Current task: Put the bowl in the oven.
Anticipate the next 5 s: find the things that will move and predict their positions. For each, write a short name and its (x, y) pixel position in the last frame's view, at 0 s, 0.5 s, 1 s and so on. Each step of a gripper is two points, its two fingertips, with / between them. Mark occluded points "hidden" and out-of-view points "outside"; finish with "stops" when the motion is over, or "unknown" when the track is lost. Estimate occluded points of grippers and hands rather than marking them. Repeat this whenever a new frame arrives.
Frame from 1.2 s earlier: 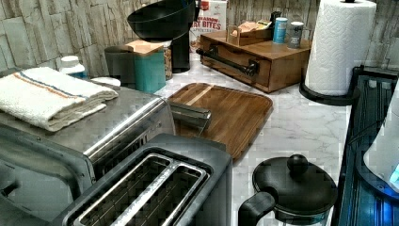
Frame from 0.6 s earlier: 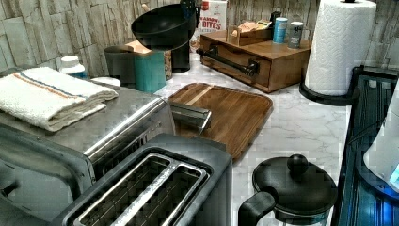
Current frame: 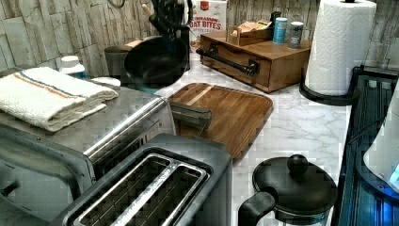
black bowl: (155, 62) (143, 105) hidden hidden hidden hidden hidden hidden hidden hidden hidden
robot gripper: (171, 51)/(175, 49) (149, 93)/(154, 91) (130, 103)/(135, 102) (114, 109)/(119, 108) (111, 112)/(116, 112) (112, 111)/(120, 113) (112, 101)/(128, 106) (111, 89)/(136, 97) (111, 81)/(140, 91) stops

